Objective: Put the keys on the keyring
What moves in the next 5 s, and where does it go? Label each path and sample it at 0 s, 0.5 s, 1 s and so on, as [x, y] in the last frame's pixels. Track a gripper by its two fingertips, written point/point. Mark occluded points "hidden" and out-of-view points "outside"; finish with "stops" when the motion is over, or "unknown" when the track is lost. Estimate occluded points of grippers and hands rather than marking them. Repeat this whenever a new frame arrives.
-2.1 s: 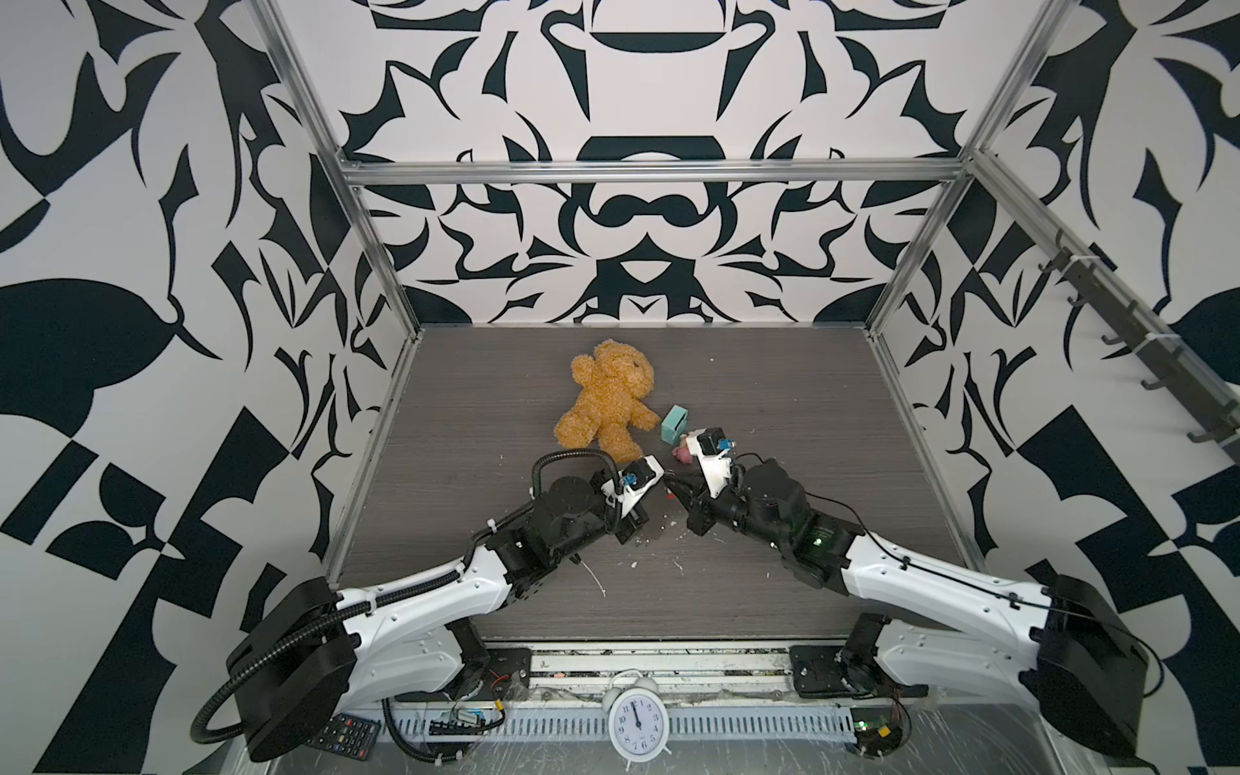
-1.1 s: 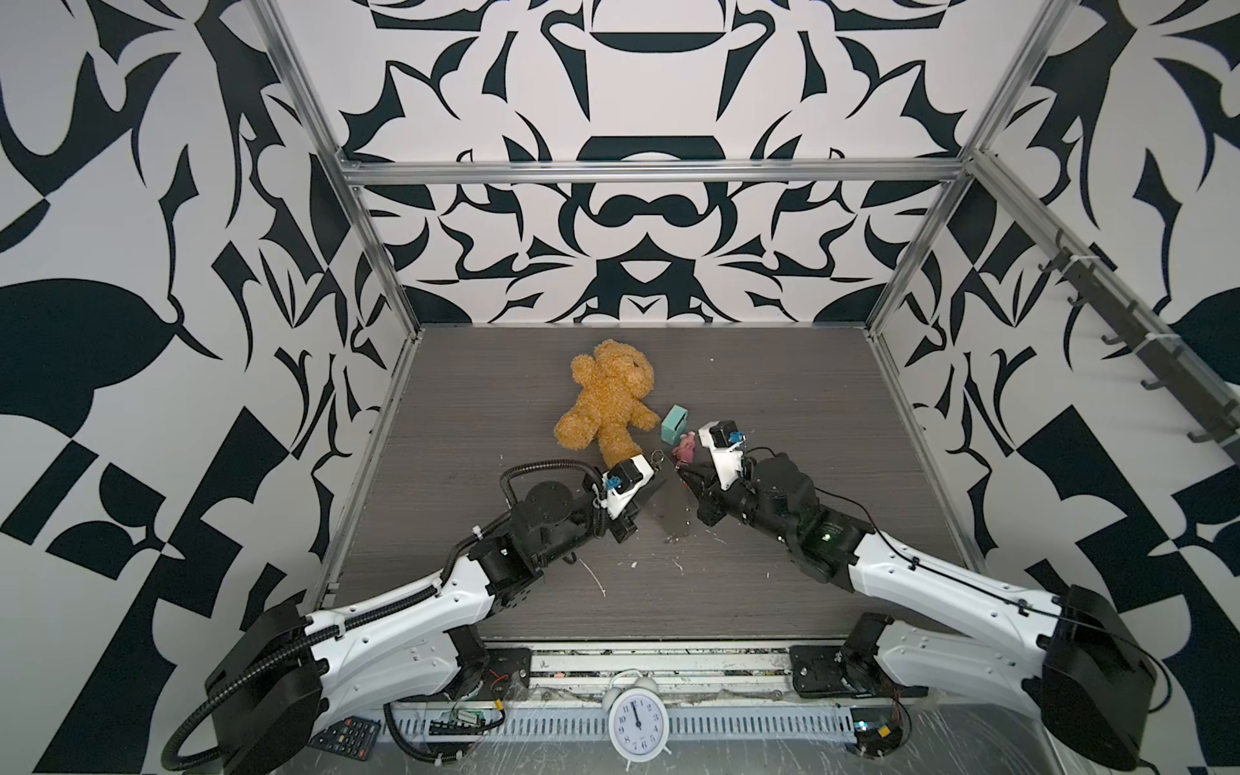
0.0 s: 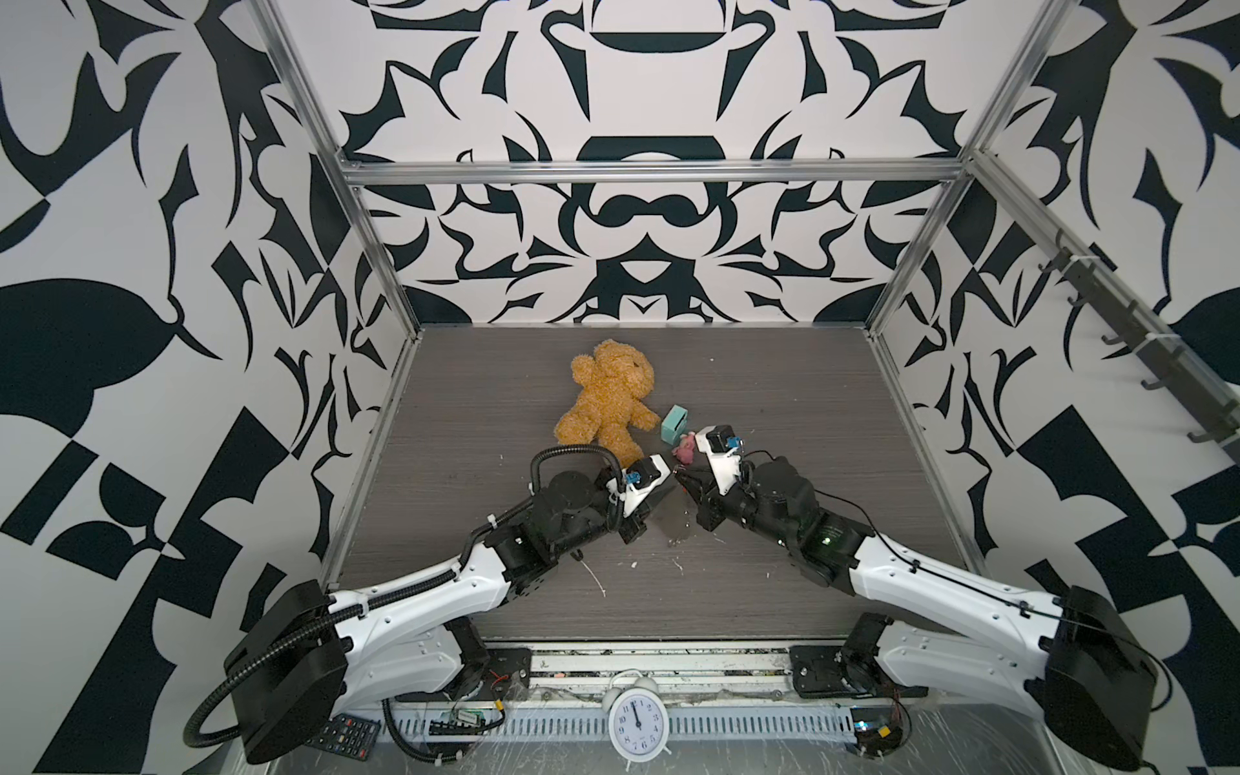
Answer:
robot's right gripper: [676, 472]/[677, 472] [672, 475]/[672, 475] [667, 480]/[667, 479] [667, 480]/[668, 479] [669, 476]/[670, 475] [670, 474]/[671, 474] [669, 474]/[669, 474] [666, 476]/[671, 472] [679, 471]/[692, 462] [722, 432]/[735, 432] [734, 429]/[745, 430]

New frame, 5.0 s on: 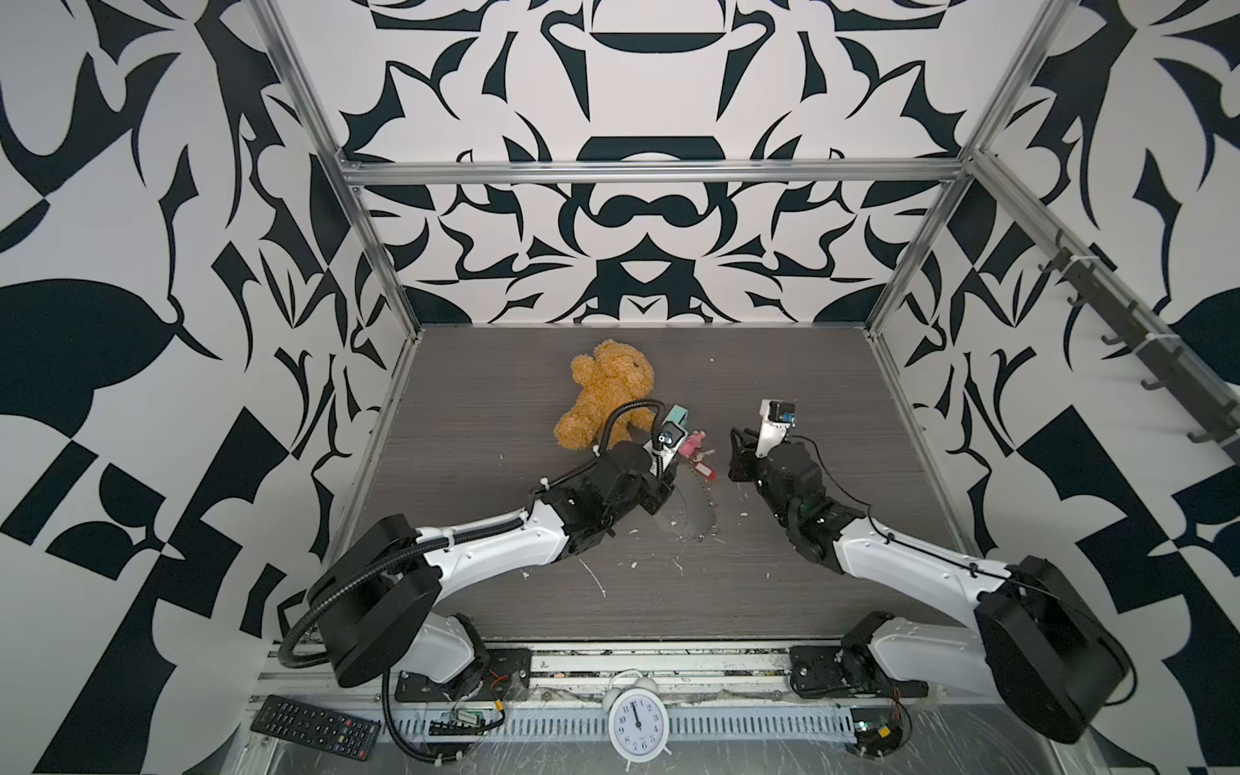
large metal keyring plate: [684, 504] [680, 508] [663, 513] [643, 518] stops
robot's left gripper: [663, 451]/[677, 463] [670, 476]/[682, 486] [658, 469]/[675, 478] [643, 460]/[663, 470] [636, 456]/[658, 465] [651, 471]/[667, 479] [656, 478]/[669, 486] [662, 477]/[671, 482] [657, 476]/[669, 484] [670, 480]/[679, 486] [671, 489]/[678, 494]
robot's right gripper: [734, 429]/[745, 430] [714, 481]/[723, 481] [682, 508]/[689, 506] [651, 535]/[658, 532] [694, 483]/[704, 480] [758, 468]/[769, 469] stops

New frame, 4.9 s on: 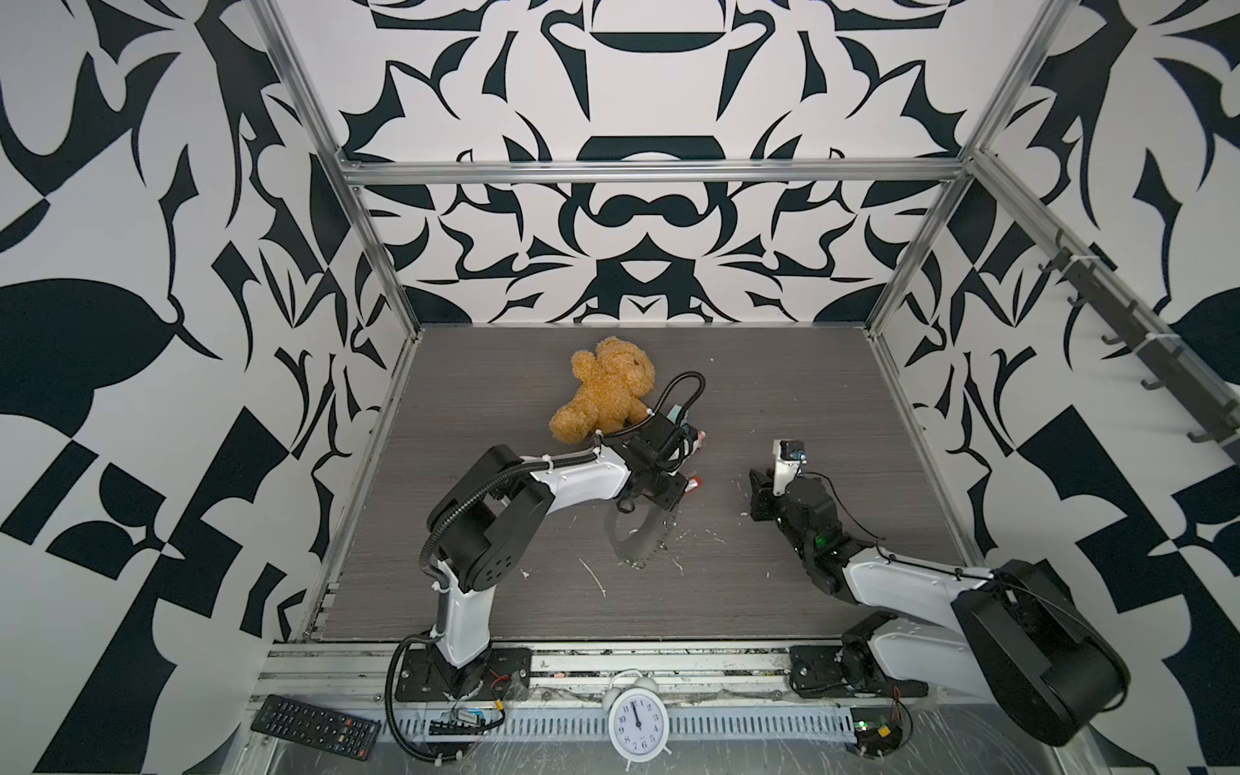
large metal keyring plate: [641, 521] [641, 521] [641, 521] [651, 522] [661, 523] [663, 526] [664, 527] [677, 519] [686, 507] [690, 494] [694, 480]
robot's left gripper: [671, 487]/[680, 493] [676, 490]/[678, 491] [678, 492]/[678, 492] [688, 493]/[688, 493] [680, 483]/[680, 483] [686, 489]/[686, 489] [690, 492]/[690, 492] [685, 490]/[685, 490] [685, 478]/[685, 478] [660, 460]/[669, 470] [591, 441]/[617, 451]
robot's right gripper: [752, 472]/[766, 471] [752, 472]/[766, 471] [748, 473]/[764, 471] [715, 485]/[730, 477] [688, 514]/[700, 499] [678, 523]/[690, 506] [677, 510]/[685, 500] [694, 491]/[695, 490] [697, 473]/[698, 473] [696, 468]/[696, 467] [705, 422]/[705, 421]

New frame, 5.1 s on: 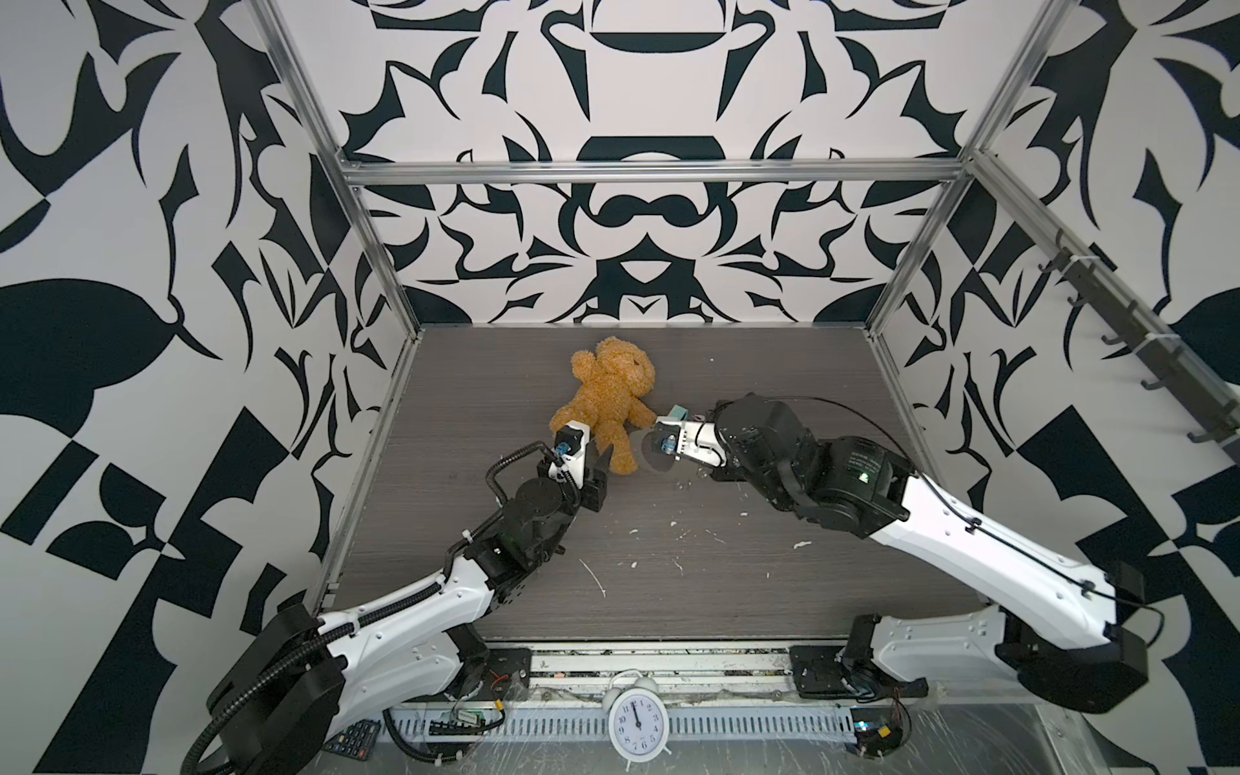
large metal keyring plate: [661, 449] [656, 459] [656, 467] [662, 487] [655, 528] [641, 555] [627, 552] [636, 564] [643, 576] [612, 580] [614, 583]
robot's left gripper: [584, 437]/[611, 447] [575, 435]/[604, 443] [569, 436]/[599, 444] [561, 436]/[594, 443] [552, 437]/[588, 442] stops
robot's right gripper: [707, 416]/[707, 415] [674, 396]/[673, 395] [686, 393]/[685, 393] [687, 407]/[686, 407] [686, 459]/[686, 458] [645, 498]/[645, 498] [658, 511]/[658, 510] [687, 534]/[688, 533] [690, 550]/[690, 549] [650, 548]/[651, 548] [662, 553]/[665, 548]

